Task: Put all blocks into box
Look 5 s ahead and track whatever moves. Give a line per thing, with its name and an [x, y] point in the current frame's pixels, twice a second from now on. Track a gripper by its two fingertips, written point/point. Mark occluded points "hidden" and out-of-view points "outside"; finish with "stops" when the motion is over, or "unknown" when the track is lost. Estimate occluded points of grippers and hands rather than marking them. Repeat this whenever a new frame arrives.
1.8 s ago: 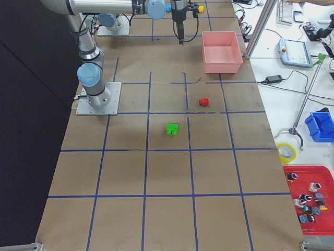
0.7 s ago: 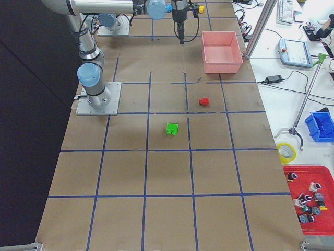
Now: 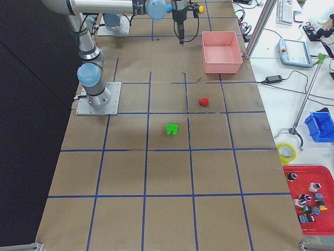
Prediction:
robot's left gripper: outside outside outside outside outside/[176, 2] [172, 5]/[177, 9] [171, 8]/[176, 12] [171, 9]/[176, 13] [171, 10]/[175, 13] [172, 9]/[175, 12] outside
robot's right gripper: [181, 35]/[182, 45] [181, 35]/[182, 45] [181, 40]/[183, 49] [185, 61]/[187, 73] [187, 84]/[188, 97] [182, 102]/[180, 115] [180, 113]/[177, 126] [179, 118]/[176, 131] [175, 121]/[173, 134] [173, 123]/[171, 136] [172, 124]/[171, 137]

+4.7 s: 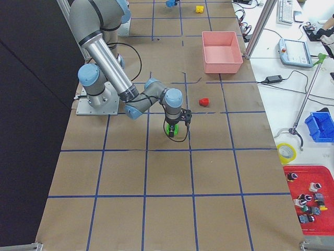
green block: [172, 129] [172, 129] [172, 129] [174, 126] [196, 107] [219, 87] [227, 71] [226, 57] [225, 42] [225, 35] [222, 40]
blue block: [171, 3] hidden hidden hidden hidden hidden hidden hidden [217, 45] stops
robot's left gripper: [173, 6]/[176, 8] outside outside outside/[211, 1] [216, 13]/[217, 17] [217, 29]/[218, 33] [218, 36]/[219, 40] [219, 33]/[221, 39] [218, 13]/[221, 19] outside outside
robot's right gripper: [172, 123]/[171, 137] [172, 124]/[171, 137] [171, 126]/[171, 136] [173, 124]/[173, 133] [188, 115]/[189, 124] [215, 90]/[219, 99] [230, 67]/[235, 75] [227, 49]/[229, 58] [225, 40]/[226, 49] [227, 33]/[227, 41] [224, 31]/[223, 43]

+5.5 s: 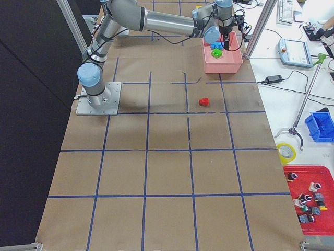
red block: [204, 102] [204, 102] [204, 102] [204, 102] [204, 102] [204, 102] [204, 102] [208, 98] [211, 94] [222, 85] [229, 74]
yellow block: [199, 9] [199, 9] [199, 9] [199, 9] [199, 9] [199, 9] [199, 9] hidden [214, 11] [216, 27] hidden
robot's left gripper: outside [203, 1]/[204, 5] [201, 8]/[201, 12] [200, 11]/[200, 15] [199, 12]/[199, 15] [200, 12]/[199, 14] [203, 2]/[203, 5] outside [213, 13]/[216, 17] [215, 31]/[219, 34] [218, 31]/[223, 36]
robot's right gripper: [226, 43]/[227, 54] [217, 62]/[218, 72] [213, 79]/[214, 90] [206, 92]/[206, 103] [204, 96]/[204, 107] [204, 98]/[203, 107] [204, 100]/[204, 106] [207, 99]/[207, 103] [212, 94]/[212, 98] [223, 84]/[224, 89] [230, 73]/[232, 78]

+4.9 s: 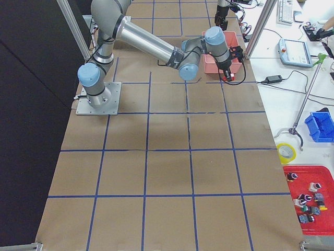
red block: [229, 77] [229, 65] [228, 53] [226, 49] [221, 59] stops
robot's left gripper: [218, 33]/[222, 37] [218, 22]/[223, 26] outside/[213, 3] outside outside outside outside outside stops
robot's right gripper: [229, 77]/[231, 81] [231, 63]/[232, 68] [229, 50]/[229, 55] [227, 46]/[227, 50] [218, 44]/[218, 54] [214, 43]/[213, 54] [206, 38]/[207, 48] [193, 30]/[193, 40] [177, 33]/[177, 42] [174, 32]/[173, 41] [173, 31]/[172, 41]

